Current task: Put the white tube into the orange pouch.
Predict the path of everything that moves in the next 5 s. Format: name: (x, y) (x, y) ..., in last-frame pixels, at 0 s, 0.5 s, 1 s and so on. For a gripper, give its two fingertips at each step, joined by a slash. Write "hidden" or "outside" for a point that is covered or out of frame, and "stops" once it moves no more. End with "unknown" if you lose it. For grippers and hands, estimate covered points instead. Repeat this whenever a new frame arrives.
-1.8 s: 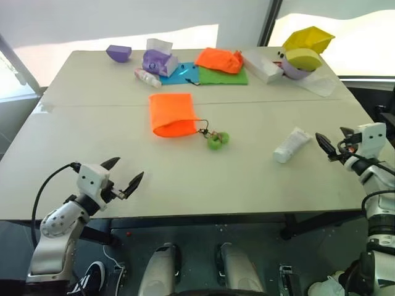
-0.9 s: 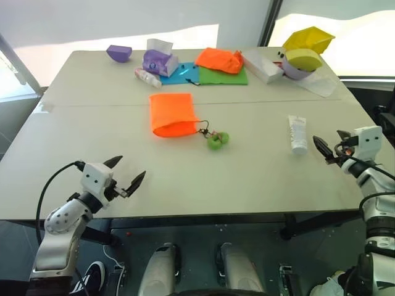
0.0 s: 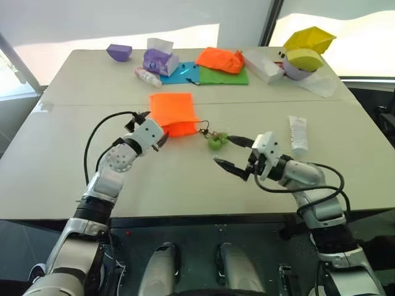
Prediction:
white tube: (298, 134) (298, 134) (298, 134) (298, 134) (298, 134) (298, 134) (299, 133) (264, 146) (204, 162) (197, 150) (191, 139)
orange drawstring pouch: (173, 115) (173, 115) (172, 115) (172, 119) (173, 122) stops
left gripper: (151, 111)/(169, 132) (155, 120)/(165, 132) (157, 129)/(162, 132) (159, 134)/(162, 136) (162, 137)/(164, 139) (163, 136)/(165, 138) (164, 136)/(166, 138) (164, 135)/(166, 137) (165, 135)/(167, 137) (166, 137)/(169, 139) (167, 142)/(169, 144)
right gripper: (214, 159)/(226, 137) (214, 159)/(227, 138) (218, 157)/(231, 138) (243, 141)/(259, 129) (276, 125)/(296, 117) (281, 138)/(302, 132) (286, 146)/(304, 142) (260, 164)/(273, 156) (212, 184)/(222, 170) (201, 169)/(213, 158) (196, 159)/(206, 149)

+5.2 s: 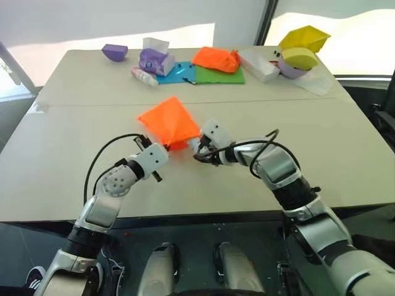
white tube: (186, 136) hidden hidden hidden (176, 131) (175, 132) (175, 132) (175, 133) (175, 133) (178, 132) hidden
green fuzzy ring charm: hidden hidden (213, 137) (212, 137) (212, 136) (213, 135) (214, 134) (220, 136) (225, 137) (224, 132) (225, 130)
left gripper: (167, 145)/(170, 147) (167, 146)/(170, 148) (168, 147)/(170, 149) (166, 146)/(168, 148) (160, 147)/(162, 149) (160, 148)/(162, 150) (160, 148)/(162, 150) (159, 150)/(162, 152) (157, 139)/(168, 157) (186, 118)/(200, 129) (200, 126)/(209, 138)
right gripper: (193, 157)/(202, 146) (187, 149)/(194, 140) (184, 147)/(190, 135) (188, 156)/(196, 136) (198, 158)/(212, 131) (202, 149)/(213, 130) (207, 139)/(214, 129) (213, 138)/(220, 131) (218, 139)/(225, 133) (218, 134)/(225, 127) (219, 132)/(226, 125)

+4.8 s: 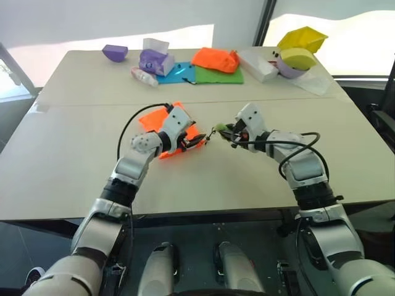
orange drawstring pouch: (171, 129) (170, 130) (171, 130) (171, 130) (170, 130) (169, 130) (163, 134) (159, 138) stops
green fuzzy ring charm: (225, 131) (225, 130) (221, 127) (218, 126) (213, 124) (208, 122) (204, 124) (198, 129) (199, 129) (204, 126) (208, 123)
left gripper: (196, 122)/(206, 134) (205, 131)/(213, 143) (206, 132)/(214, 144) (207, 136)/(210, 140) (203, 137)/(205, 141) (198, 137)/(201, 141) (188, 145)/(190, 150) (181, 155)/(183, 160) (183, 153)/(185, 158) (186, 144)/(189, 149) (185, 132)/(188, 136)
right gripper: (219, 132)/(226, 125) (219, 131)/(226, 125) (215, 129)/(222, 123) (215, 125)/(222, 120) (218, 118)/(225, 113) (220, 110)/(227, 106) (212, 123)/(217, 117) (196, 134)/(205, 123) (193, 135)/(203, 123) (201, 132)/(207, 124) (206, 128)/(210, 124)

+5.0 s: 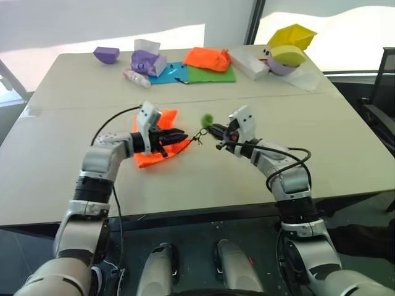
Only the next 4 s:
green fuzzy ring charm: (208, 123) (204, 117) (204, 117) (204, 117) (204, 116) (212, 115) (224, 122) (236, 129) (241, 131)
left gripper: (185, 132)/(188, 136) (193, 132)/(202, 147) (201, 136)/(206, 142) (203, 138)/(205, 141) (200, 140)/(202, 143) (193, 146)/(195, 149) (183, 135)/(190, 146) (174, 125)/(185, 142) (164, 118)/(178, 138)
right gripper: (206, 128)/(210, 124) (201, 122)/(207, 118) (201, 123)/(207, 119) (201, 123)/(207, 119) (202, 122)/(207, 118) (209, 121)/(215, 116) (215, 127)/(225, 118) (221, 133)/(236, 120) (225, 138)/(239, 120)

